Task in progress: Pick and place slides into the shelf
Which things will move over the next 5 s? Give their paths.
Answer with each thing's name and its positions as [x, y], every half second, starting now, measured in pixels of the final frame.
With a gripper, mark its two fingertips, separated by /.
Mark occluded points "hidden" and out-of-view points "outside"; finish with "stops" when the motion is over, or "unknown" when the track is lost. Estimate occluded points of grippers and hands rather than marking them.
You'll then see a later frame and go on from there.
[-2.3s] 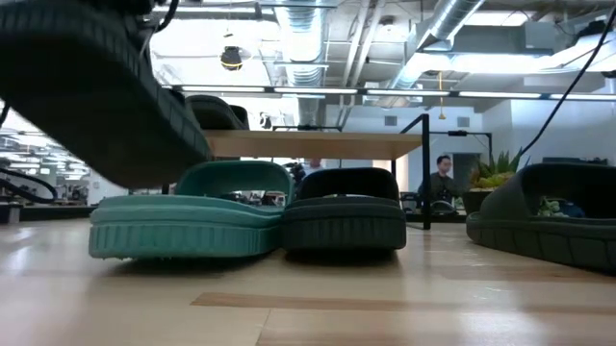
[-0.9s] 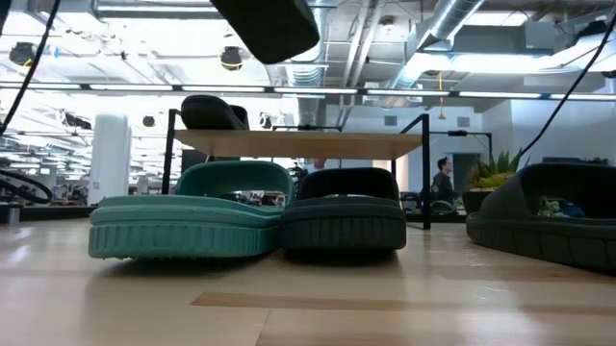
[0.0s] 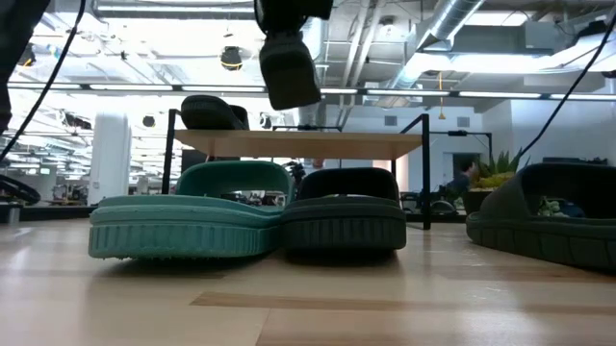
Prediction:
dark green slide sandal: [290, 72] [280, 103] [274, 110] [271, 112] stops
robot's left gripper: [292, 65]/[292, 65] [285, 96]/[285, 96] [282, 107]/[282, 107] [277, 111]/[277, 111] [272, 113]/[272, 115] [275, 111]/[274, 114] [275, 109]/[274, 117] [275, 109]/[273, 116] [277, 103]/[275, 109] [275, 100]/[272, 106] [263, 70]/[261, 75]

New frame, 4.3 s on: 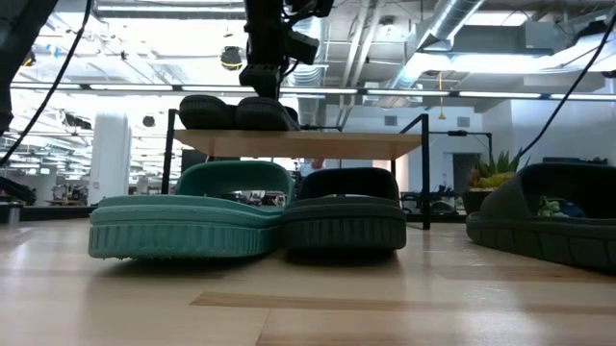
robot's left gripper: [275, 104]/[273, 109] [268, 87]/[266, 92] [249, 9]/[248, 10] outside outside outside outside outside outside outside outside
robot's right gripper: outside outside outside outside outside outside/[388, 27] [327, 59]/[338, 66] [331, 133]/[347, 125] [328, 155]/[342, 144] [335, 200]/[346, 183] [351, 199]/[358, 182]

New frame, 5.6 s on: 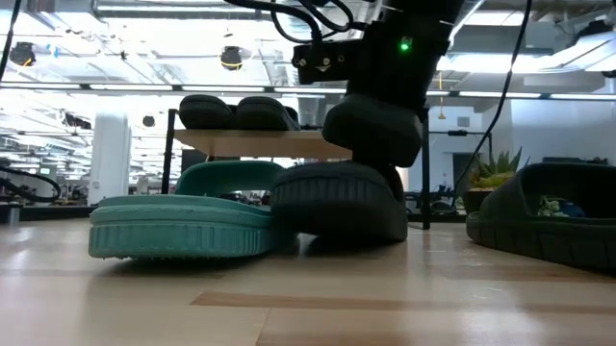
black slide sandal: [340, 201] [352, 132] [352, 101] [352, 71] [346, 65] [335, 93] [327, 111] [322, 115] stops
robot's right gripper: [356, 188]/[356, 186] [365, 147]/[365, 147] [376, 69]/[376, 68] [365, 49]/[365, 49] [348, 73]/[348, 73] [338, 88]/[339, 88] [331, 113]/[331, 113] [323, 119]/[323, 118] [318, 116]/[318, 116] [316, 123]/[317, 120] [315, 123]/[315, 118]

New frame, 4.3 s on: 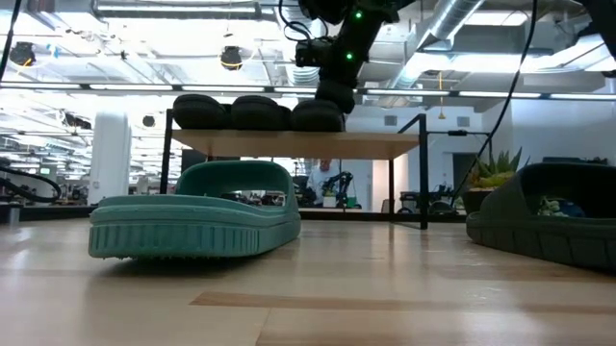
robot's right gripper: [317, 120]/[317, 119] [316, 124]/[316, 119] [316, 120]/[316, 113] [318, 106]/[318, 99] [325, 62]/[325, 57] [399, 28]/[392, 30] outside/[482, 8] [597, 43]/[569, 50] [611, 112]/[582, 105] [574, 135]/[553, 121] [575, 167]/[551, 150]

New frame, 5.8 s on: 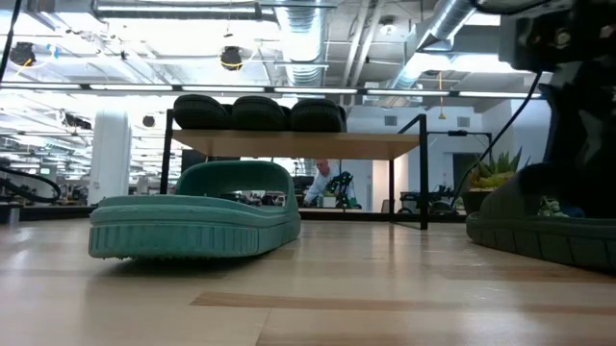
dark green slide sandal: [556, 219] [547, 206] [542, 152] [496, 72] [430, 40] [397, 31] [383, 45] [382, 72] [383, 98] [379, 107] [379, 110]
robot's right gripper: [568, 201]/[551, 183] [539, 188]/[538, 187] [524, 145]/[524, 144] [480, 65]/[480, 65] [389, 17]/[389, 17] [371, 9]/[371, 9] [378, 49]/[378, 49] [370, 74]/[370, 74] [374, 99]/[374, 99] [369, 110]/[369, 110] [371, 113]/[371, 113]

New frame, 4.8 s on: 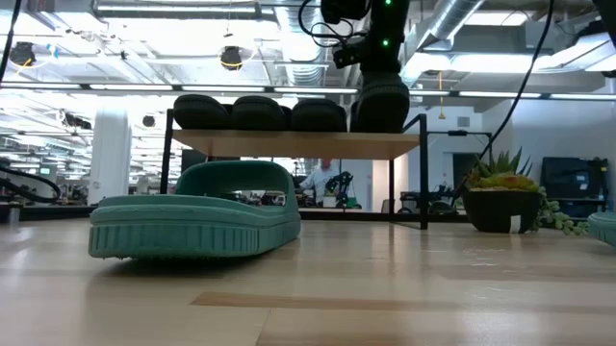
dark green slide sandal: [380, 108] [376, 114] stops
robot's right gripper: [371, 113]/[371, 113] [371, 123]/[371, 123] [370, 127]/[370, 125] [370, 127]/[369, 122] [371, 120]/[370, 112] [373, 114]/[371, 105] [372, 99]/[371, 90] [371, 67]/[369, 60] [381, 16]/[379, 14] outside outside

